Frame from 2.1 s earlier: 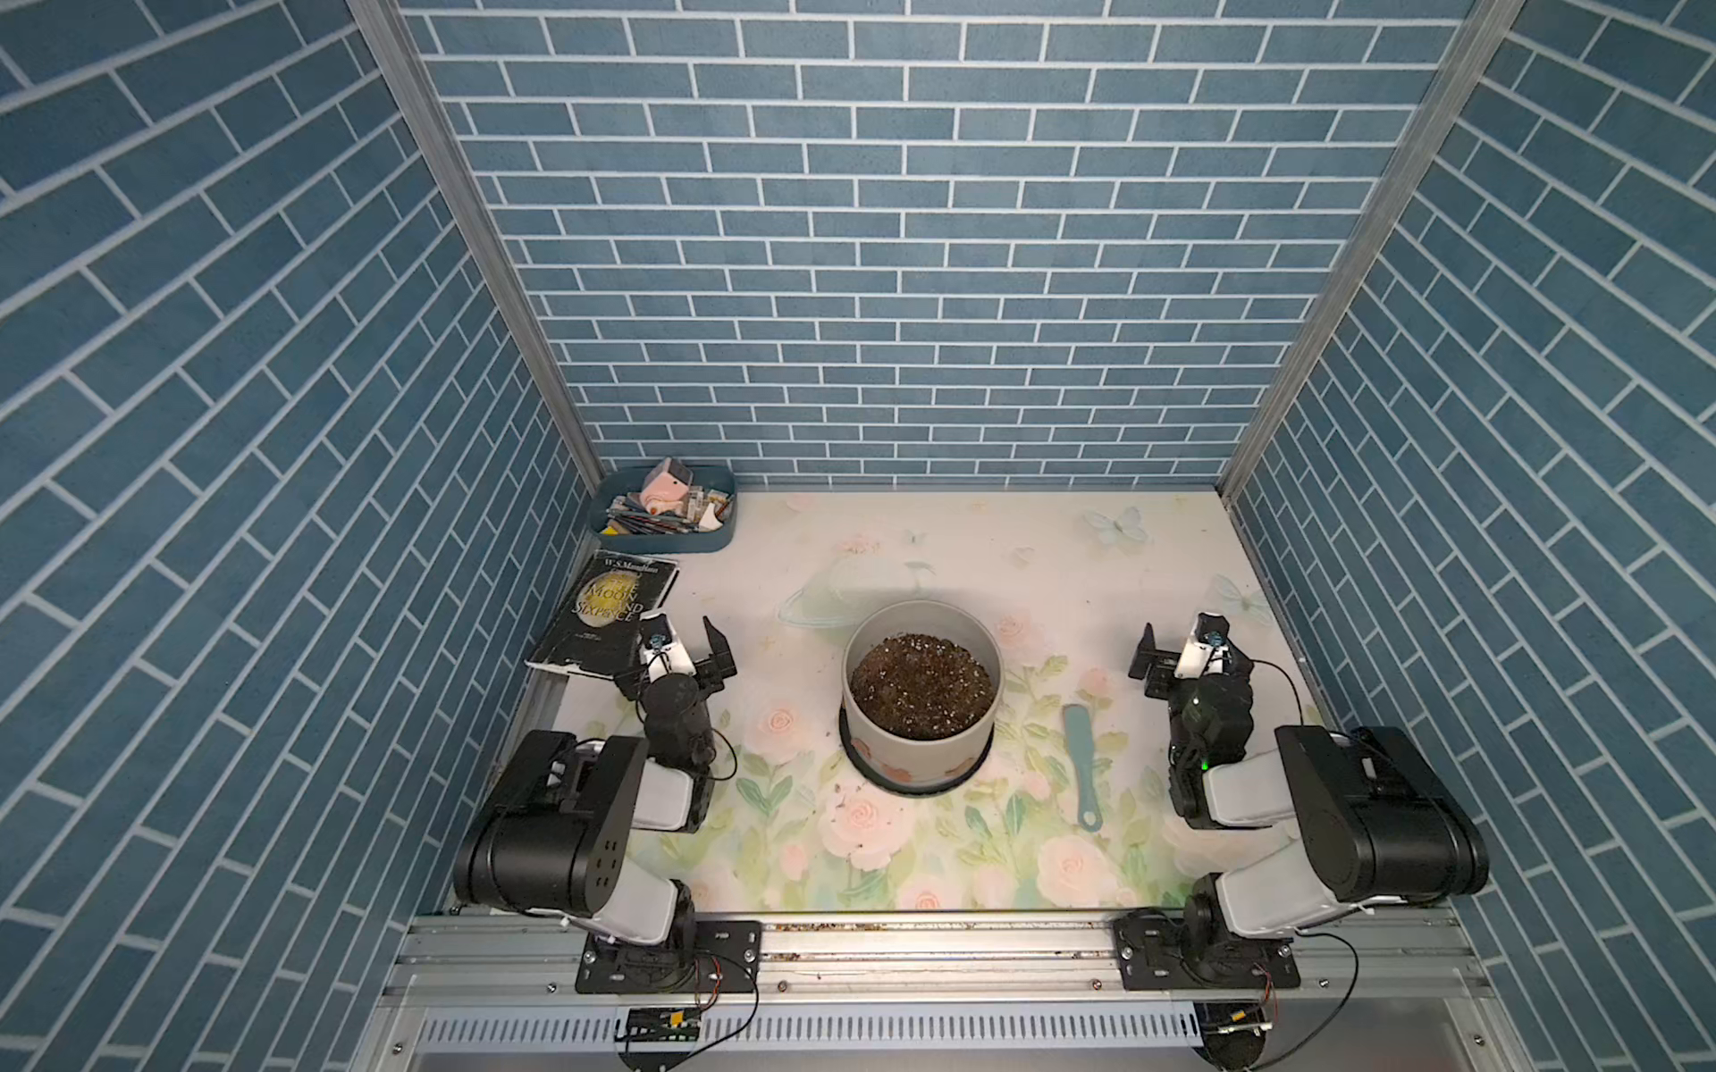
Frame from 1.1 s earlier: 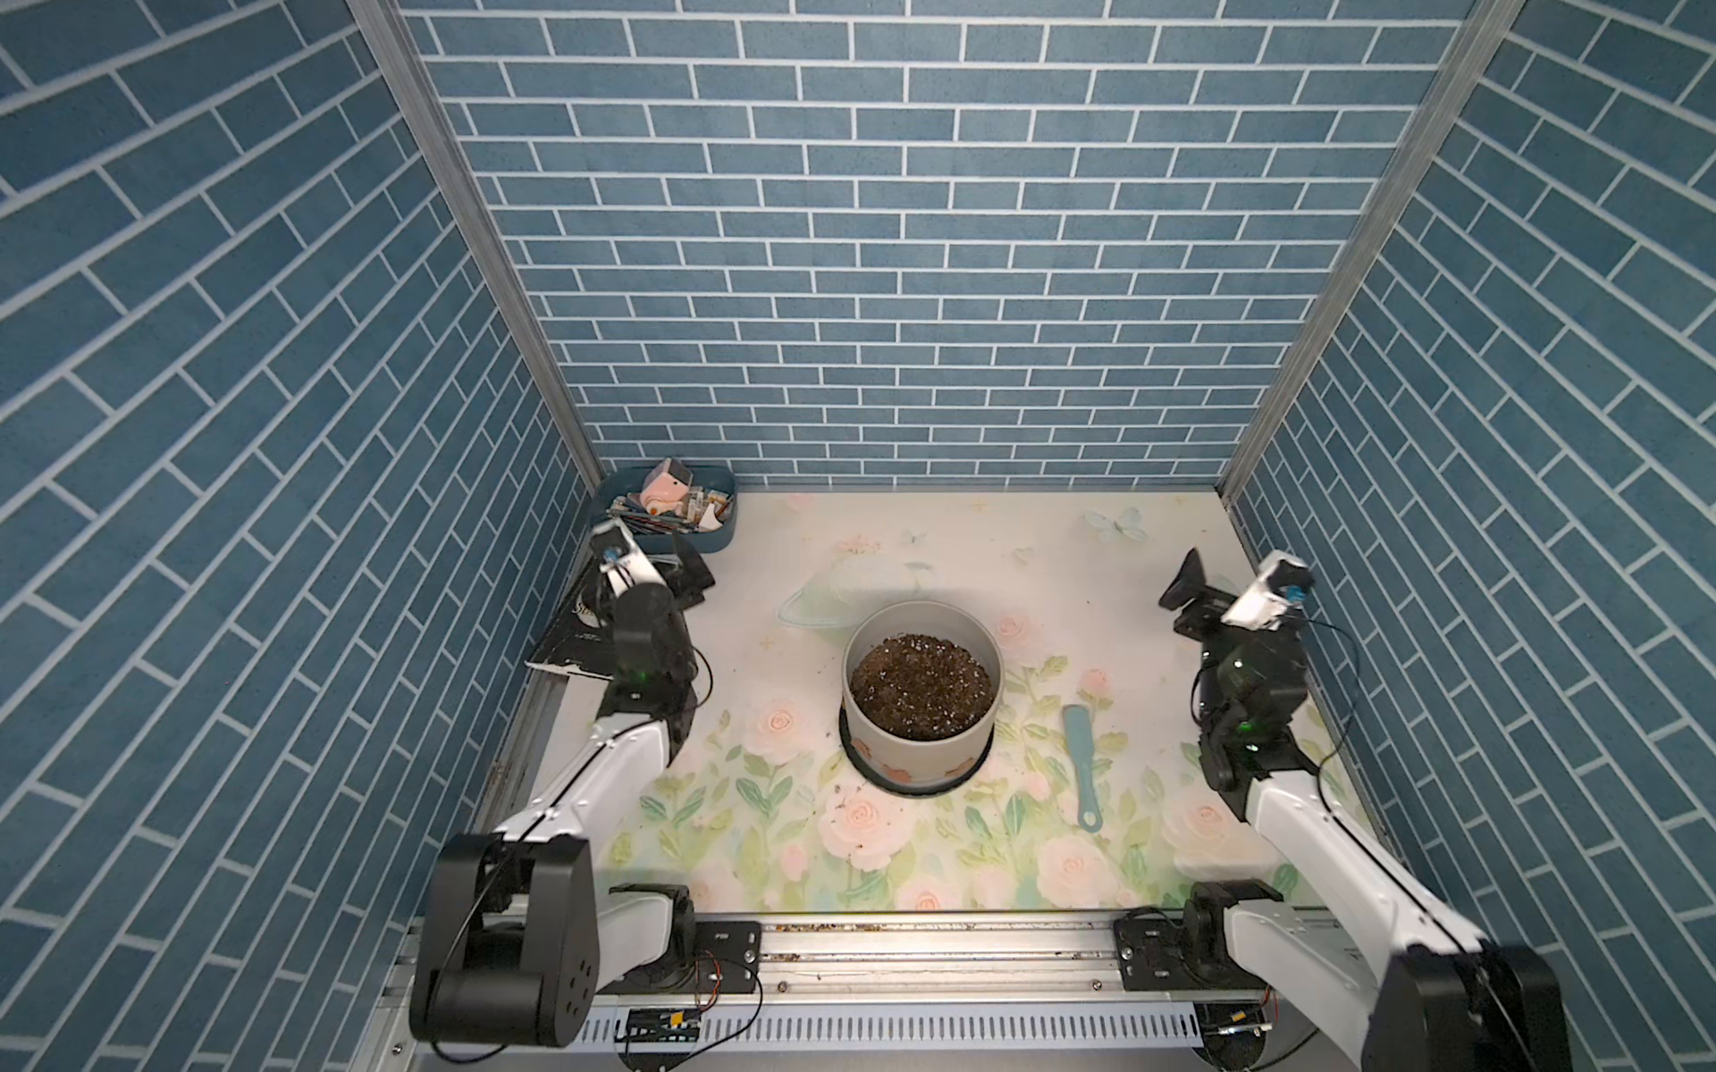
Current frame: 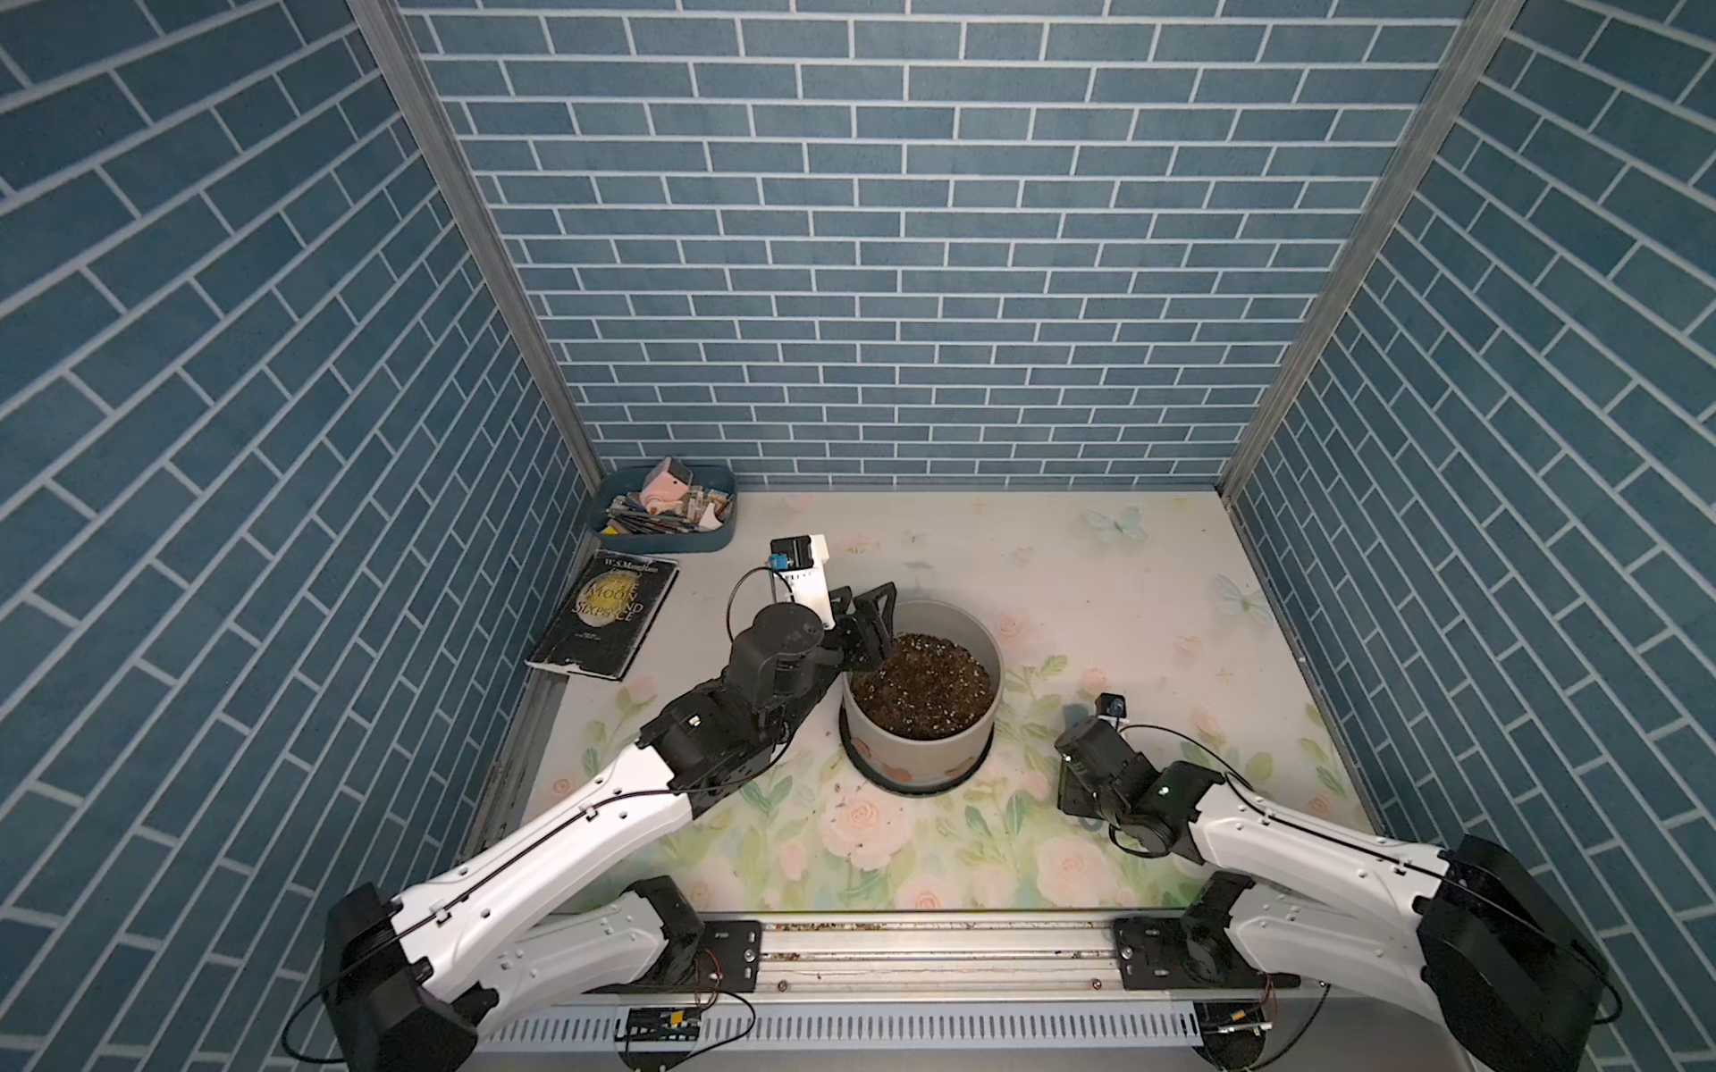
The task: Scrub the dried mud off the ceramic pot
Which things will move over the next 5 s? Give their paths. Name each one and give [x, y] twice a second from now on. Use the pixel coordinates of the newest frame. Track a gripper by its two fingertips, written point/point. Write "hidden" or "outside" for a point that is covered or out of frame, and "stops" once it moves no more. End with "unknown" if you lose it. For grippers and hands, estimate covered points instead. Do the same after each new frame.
teal scrub brush: [1081, 761] [1081, 756] [1008, 601] [948, 602] [929, 599] [923, 590] stops
robot's left gripper: [852, 592]/[895, 589] [855, 588]/[911, 587] [901, 553]/[948, 569] [913, 560]/[931, 581] [932, 564]/[934, 573] [930, 557]/[932, 563] [902, 549]/[913, 540] stops
robot's right gripper: [1061, 777]/[1100, 783] [1078, 769]/[1090, 771] [992, 611]/[999, 608] [950, 624]/[953, 618] [933, 621]/[935, 616] [931, 612]/[933, 607] [920, 614]/[967, 595] [922, 609]/[951, 593] [929, 602]/[938, 596] stops

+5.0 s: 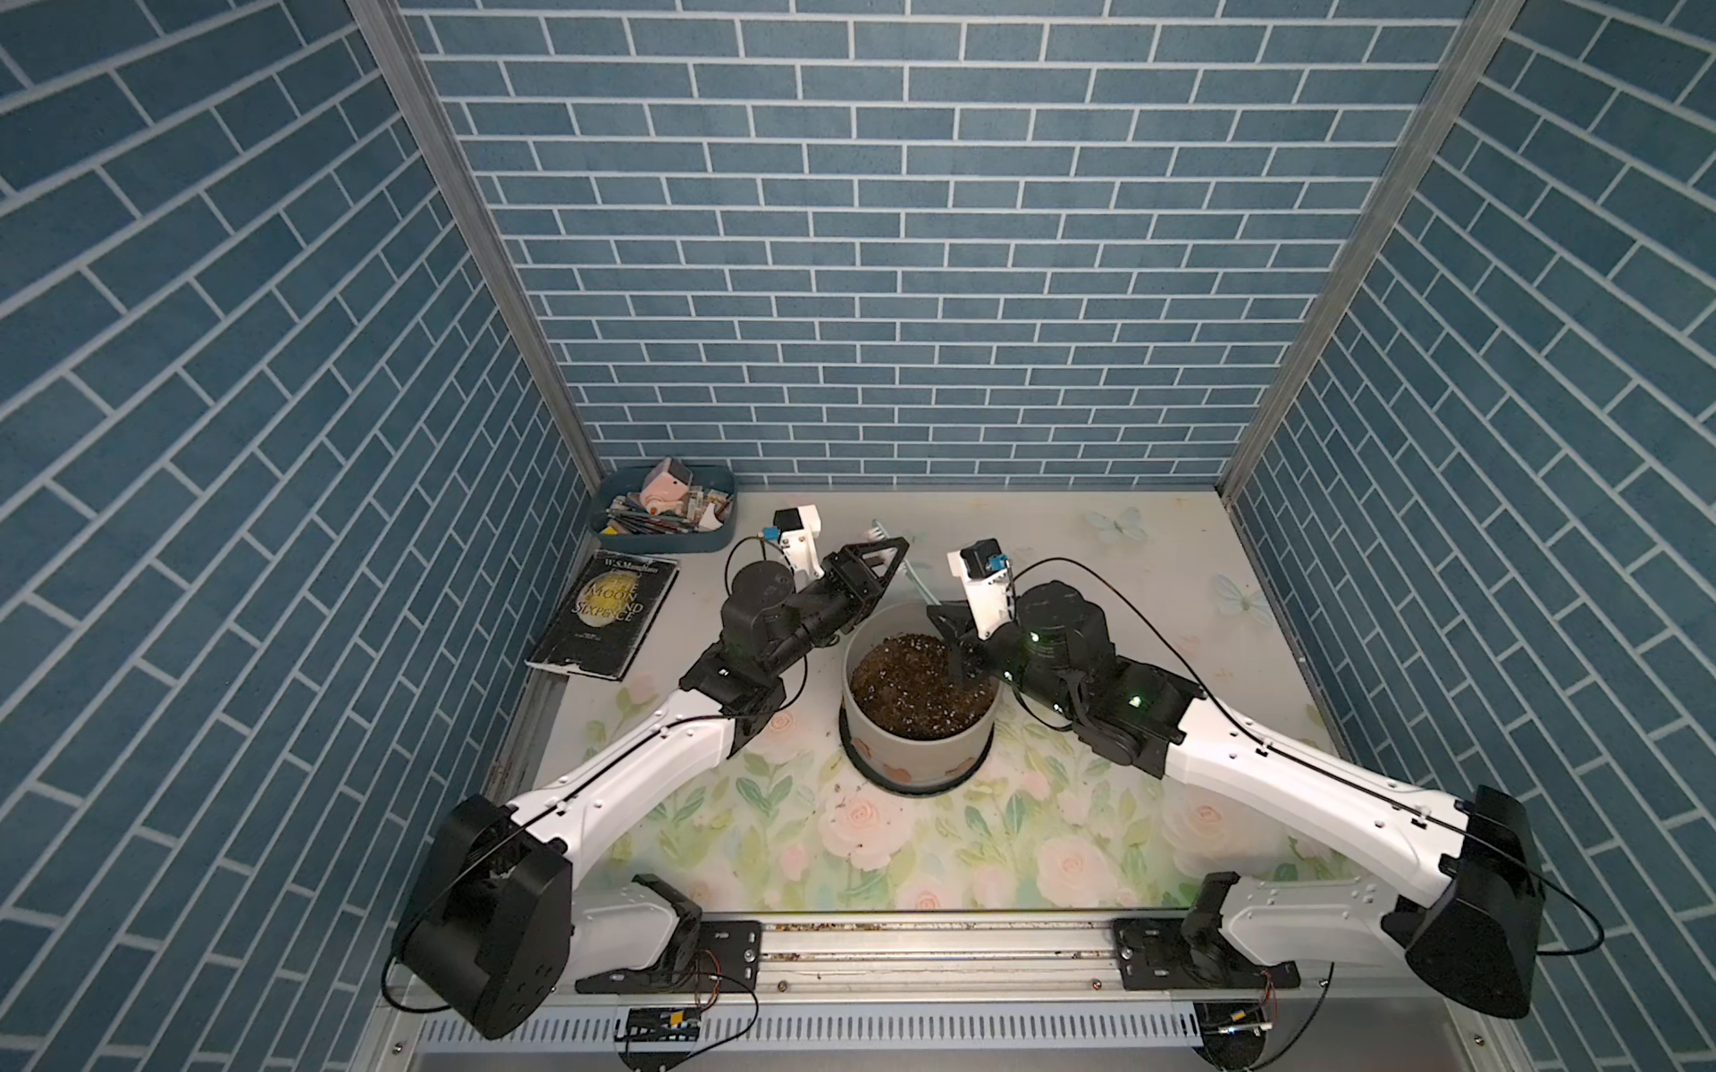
teal scrub brush: [917, 582] [912, 587] [918, 587] [981, 592] [1063, 670] [1066, 731] [1050, 732] [1028, 729] stops
robot's left gripper: [896, 556]/[903, 543] [893, 562]/[901, 549] [892, 562]/[901, 548] [863, 579]/[891, 558] [844, 628]/[892, 624] [849, 638]/[879, 637] stops
robot's right gripper: [929, 608]/[932, 607] [918, 612]/[952, 594] [928, 613]/[932, 610] [988, 606]/[990, 606] [1079, 741]/[1081, 741] [1072, 756]/[1074, 756] [1059, 759]/[1061, 759] [1036, 758]/[1038, 758] [1030, 759]/[1031, 759] stops

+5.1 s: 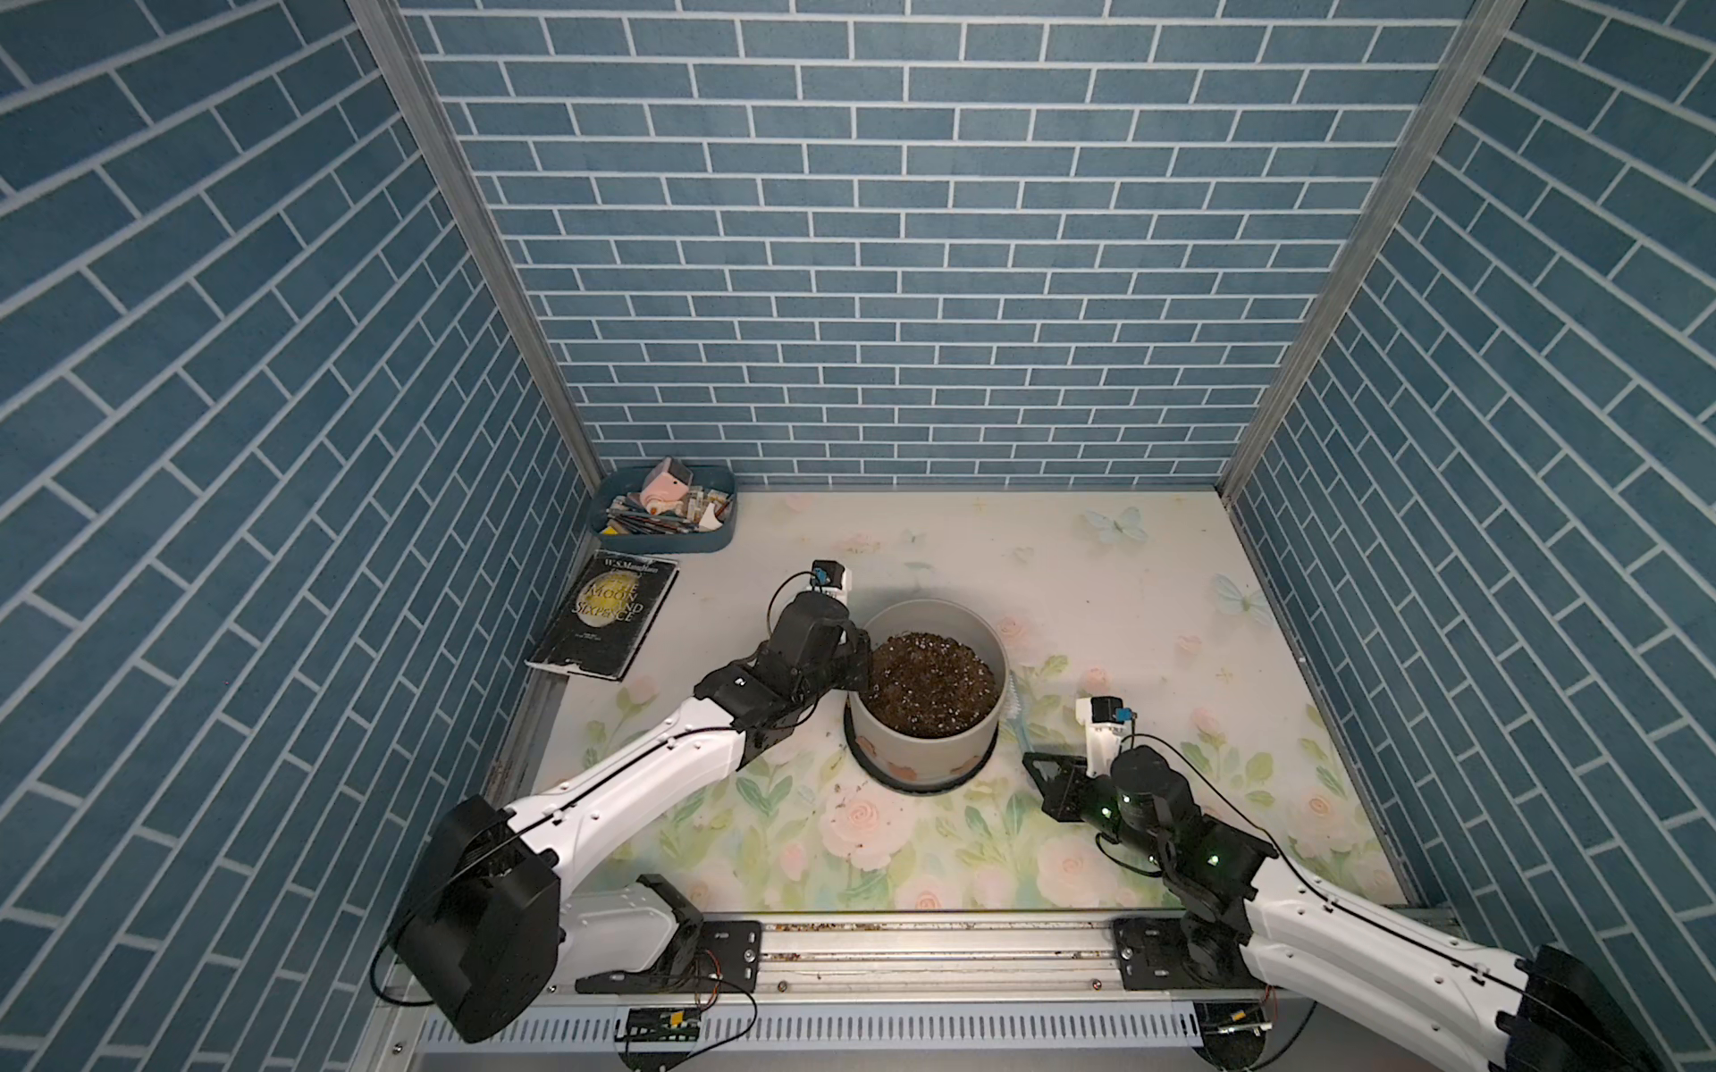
teal scrub brush: [1022, 729] [1034, 722] [1070, 737] [1093, 722] [1064, 707] [1055, 710] [1040, 727] [1029, 735] [1038, 717] [1036, 692] [1031, 701]
robot's left gripper: [858, 637]/[868, 638] [858, 637]/[868, 638] [858, 637]/[867, 638] [855, 634]/[873, 636] [878, 599]/[919, 603] [885, 618]/[896, 619] [844, 631]/[871, 633] [848, 606]/[891, 607] [866, 612]/[876, 613] stops
robot's right gripper: [1024, 758]/[1025, 759] [1037, 748]/[1039, 748] [1074, 762]/[1076, 762] [1112, 742]/[1114, 743] [1064, 735]/[1066, 735] [1056, 739]/[1058, 739] [1048, 751]/[1050, 752] [1030, 762]/[1032, 762] [1037, 756]/[1039, 756] [1042, 716]/[1044, 715] [1030, 702]/[1032, 702]

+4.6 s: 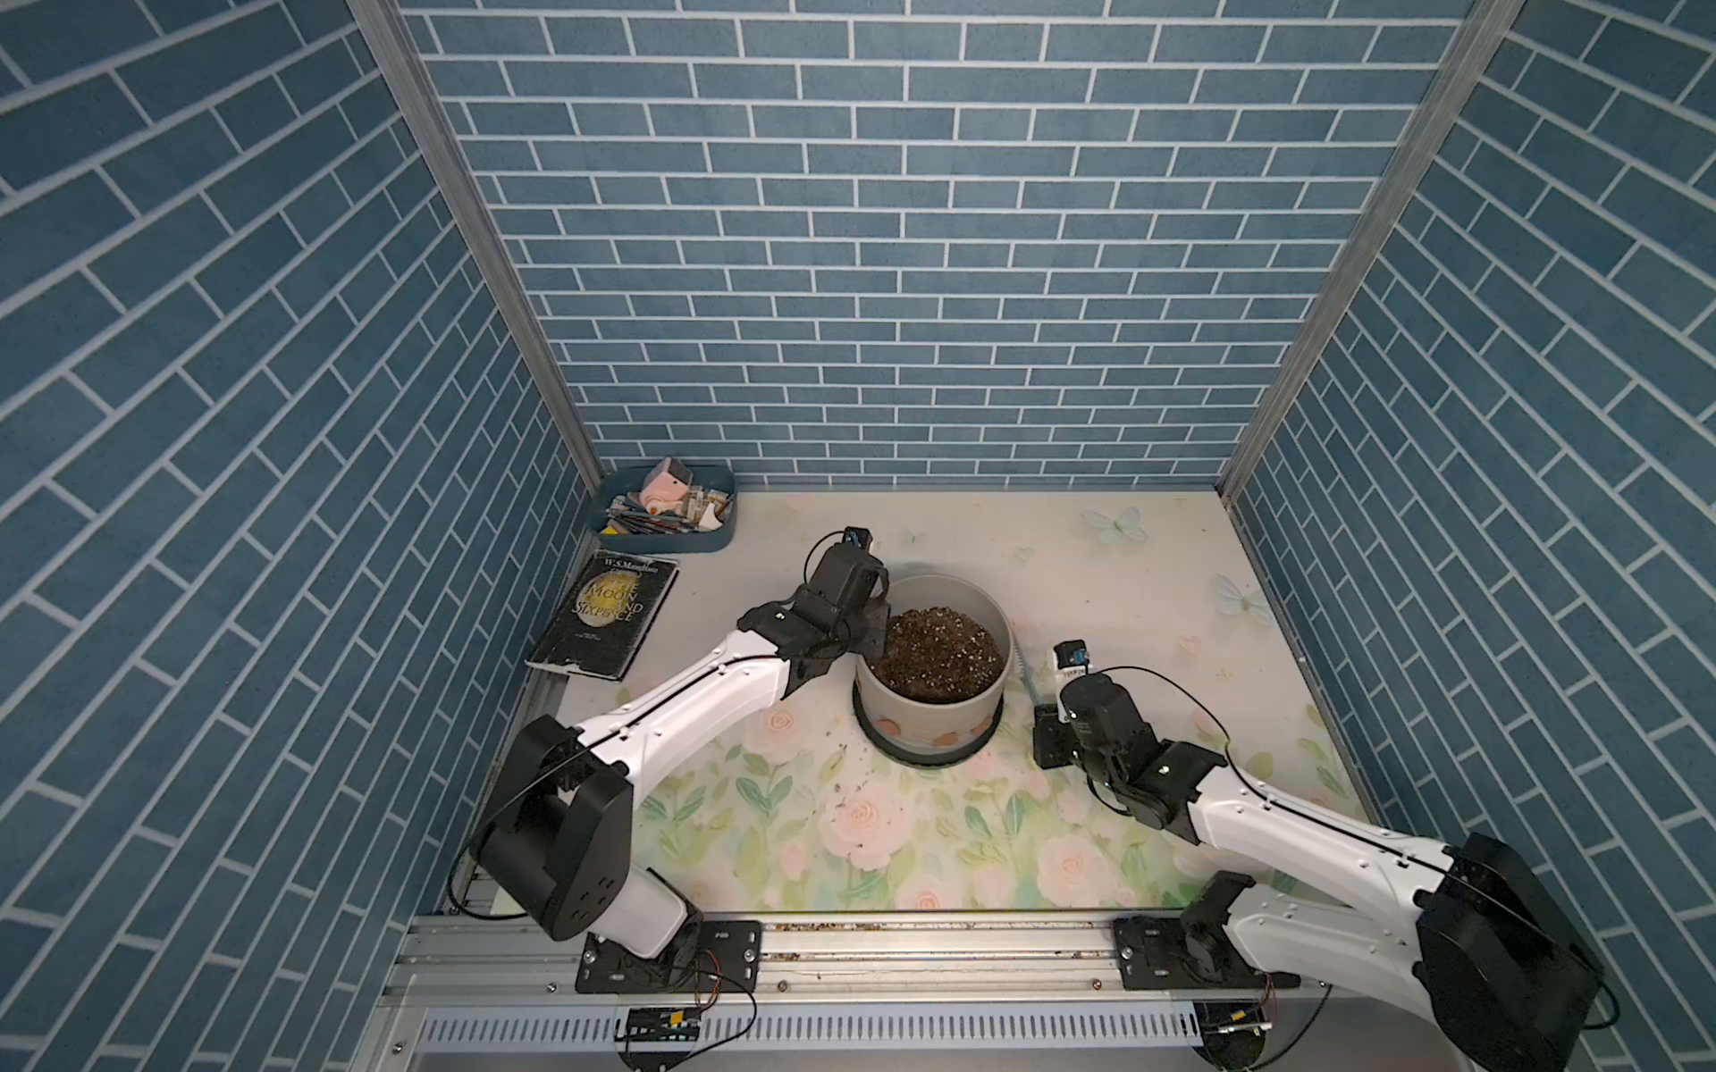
teal scrub brush: [1032, 689] [1030, 703] [1041, 725] [1052, 732] [1046, 714] [1041, 716] [1052, 710] [1029, 711] [1006, 721] [1003, 721] [1021, 709]
robot's left gripper: [864, 612]/[873, 613] [864, 612]/[872, 613] [864, 611]/[872, 613] [862, 612]/[870, 613] [848, 596]/[891, 599] [860, 587]/[899, 590] [853, 604]/[862, 605] [831, 619]/[859, 620] stops
robot's right gripper: [1038, 711]/[1040, 711] [1031, 706]/[1033, 705] [1042, 746]/[1045, 745] [1067, 770]/[1070, 769] [1053, 747]/[1055, 747] [1047, 747]/[1049, 748] [1054, 736]/[1055, 736] [1036, 738]/[1038, 738] [1011, 751]/[1013, 751] [1002, 747]/[1004, 747] [1013, 731]/[1014, 732]

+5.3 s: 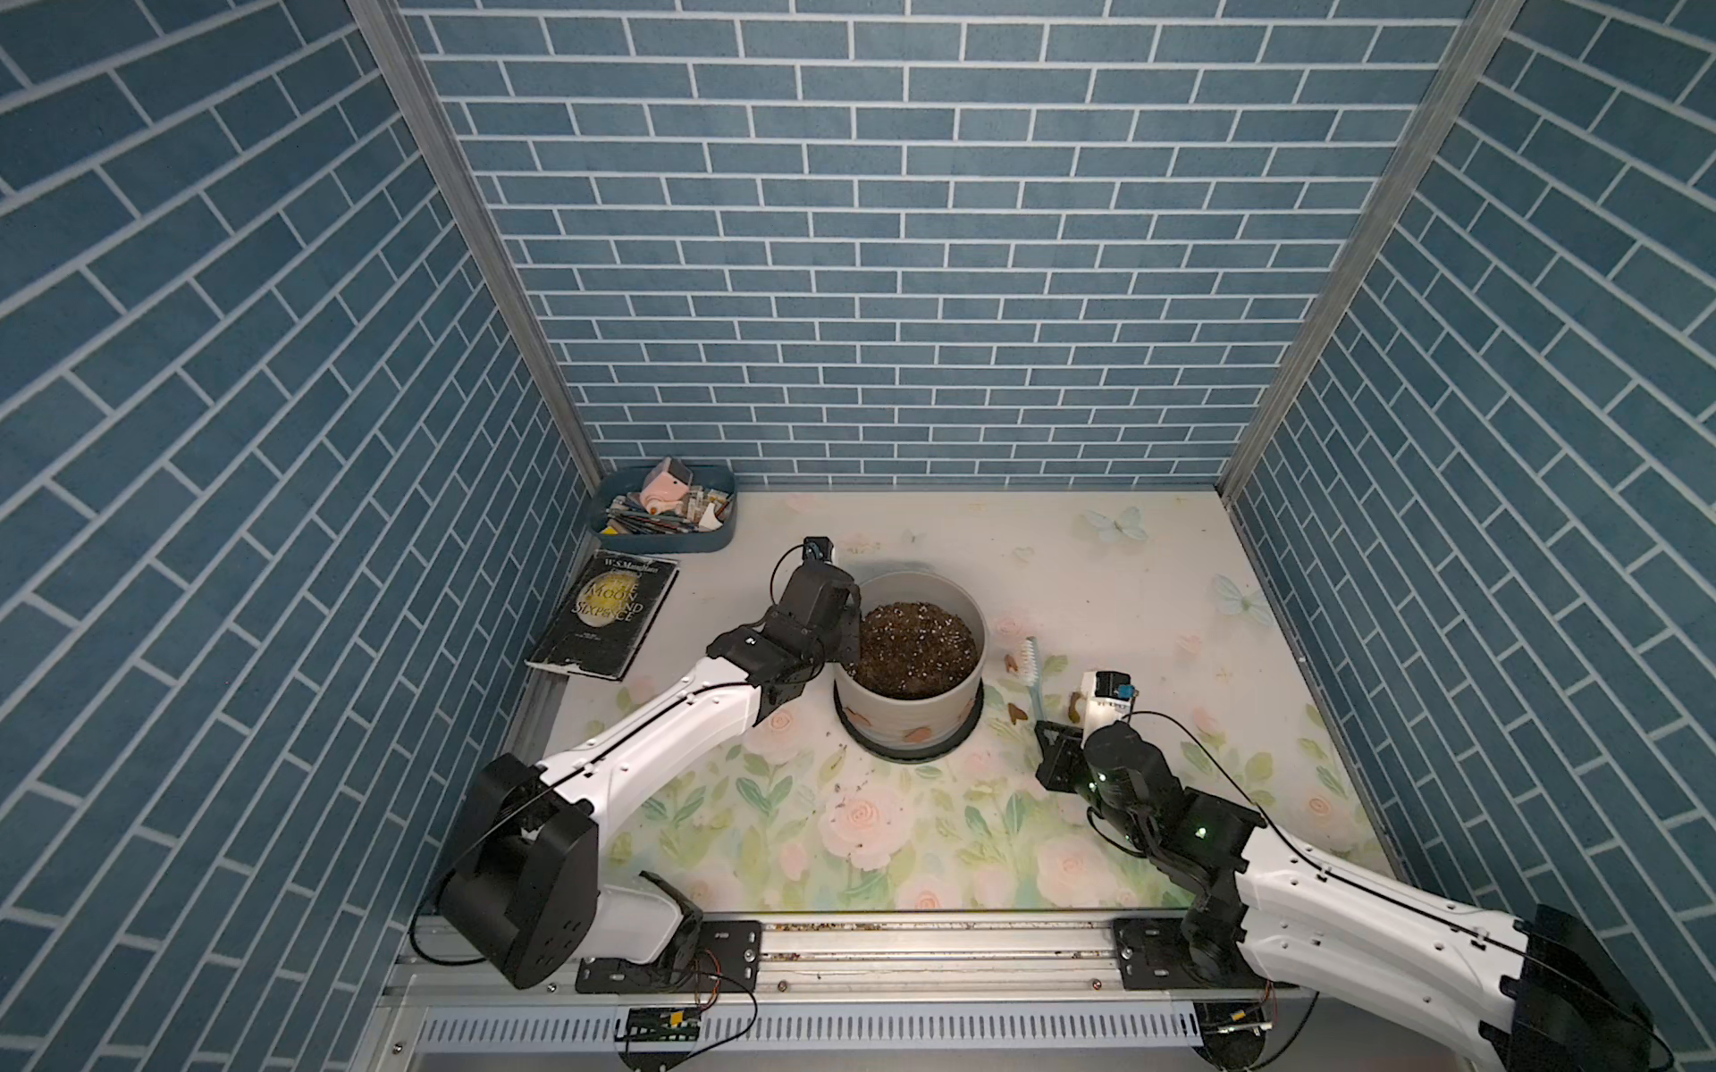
teal scrub brush: [1035, 699] [1070, 705] [1062, 675] [1042, 694] [1031, 709] [1030, 708] [1026, 708] [1018, 707] [1006, 703] stops
robot's left gripper: [837, 618]/[846, 618] [835, 618]/[844, 618] [820, 614]/[856, 613] [825, 595]/[870, 592] [844, 606]/[855, 606] [829, 616]/[846, 615] [829, 605]/[863, 602] [834, 608]/[847, 607] stops
robot's right gripper: [1039, 725]/[1040, 725] [1072, 729]/[1074, 729] [1064, 699]/[1066, 699] [1041, 721]/[1043, 721] [1035, 733]/[1037, 733] [1033, 738]/[1035, 738] [1034, 733]/[1036, 733] [1025, 735]/[1026, 735] [1008, 727]/[1009, 727] [988, 731]/[989, 732] [993, 731]/[994, 731]

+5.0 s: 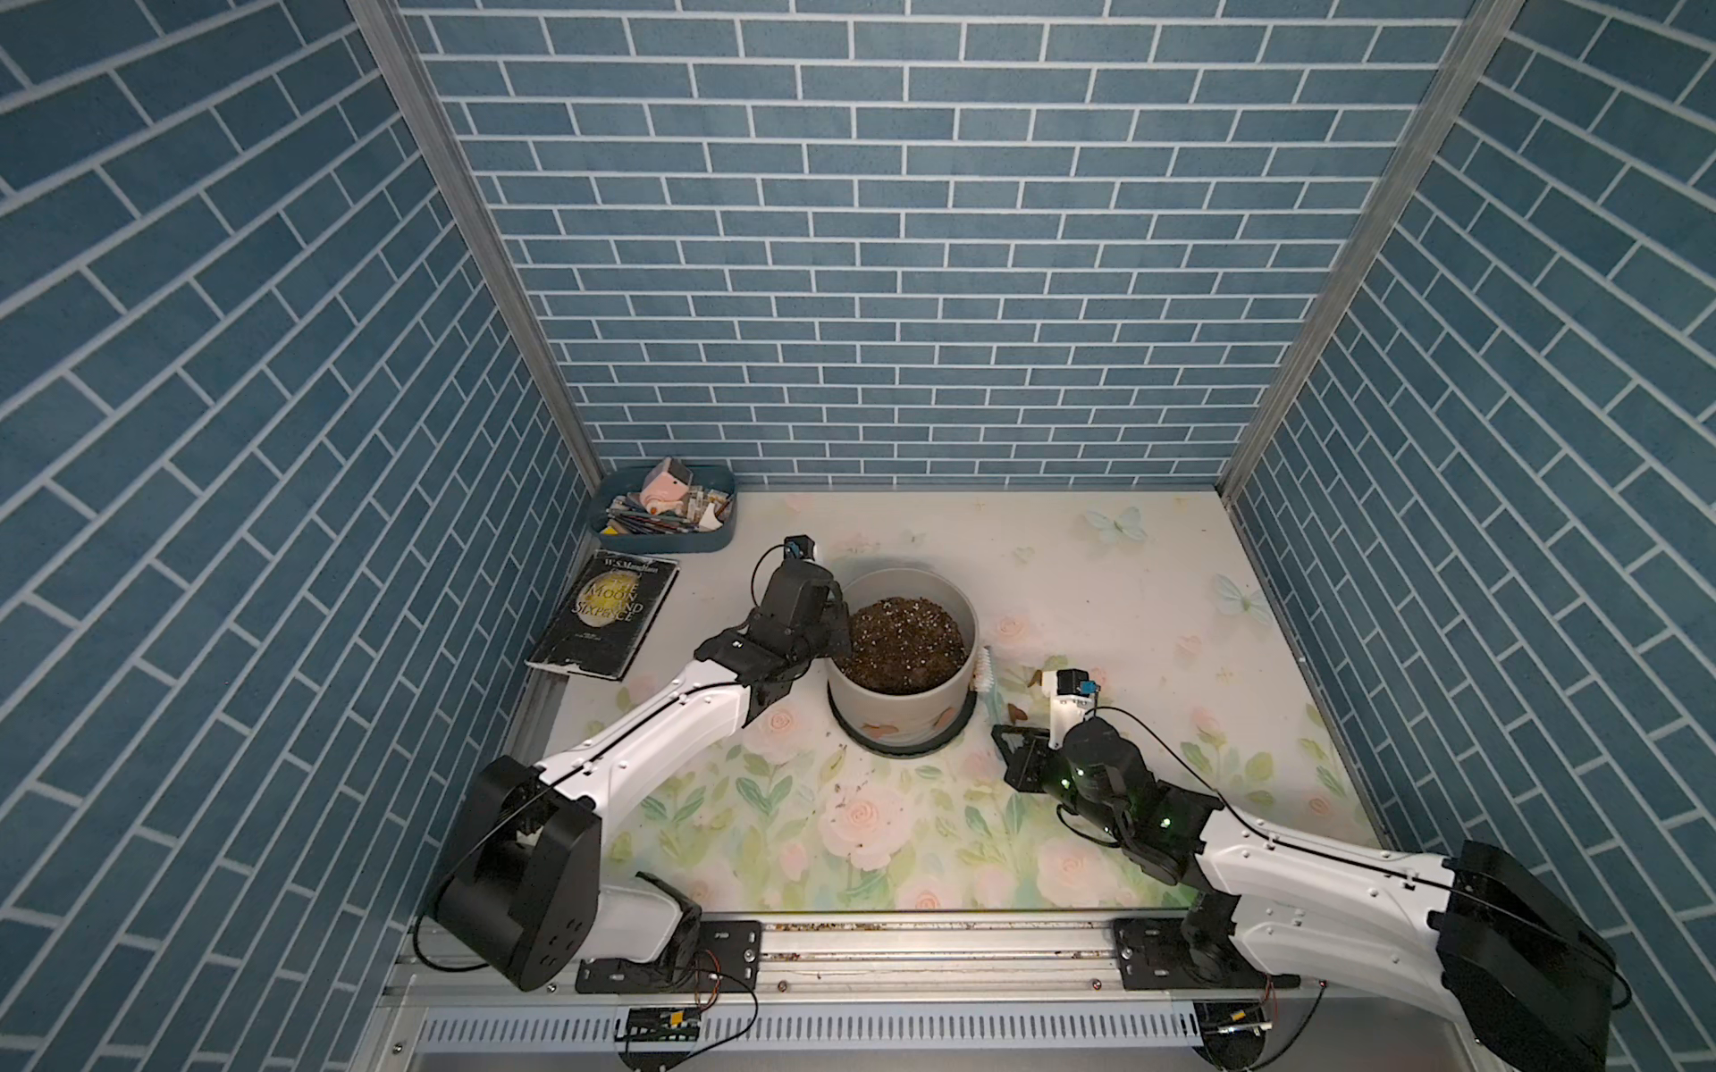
teal scrub brush: [995, 705] [1023, 700] [1041, 700] [1038, 708] [1027, 710] [1022, 710] [1016, 713] [1003, 720] [1000, 719] [1002, 719] [987, 724]
robot's left gripper: [831, 614]/[842, 613] [831, 614]/[842, 613] [829, 614]/[840, 613] [824, 590]/[863, 585] [836, 592]/[855, 591] [820, 606]/[830, 606] [813, 622]/[825, 622] [817, 607]/[849, 605] [823, 611]/[836, 611] stops
robot's right gripper: [993, 731]/[995, 731] [1015, 725]/[1016, 726] [1069, 725]/[1071, 725] [1043, 736]/[1045, 736] [1032, 738]/[1034, 738] [1029, 738]/[1030, 738] [1020, 752]/[1022, 752] [1009, 755]/[1011, 755] [1007, 747]/[1009, 747] [1008, 746]/[1010, 746] [992, 750]/[994, 750]

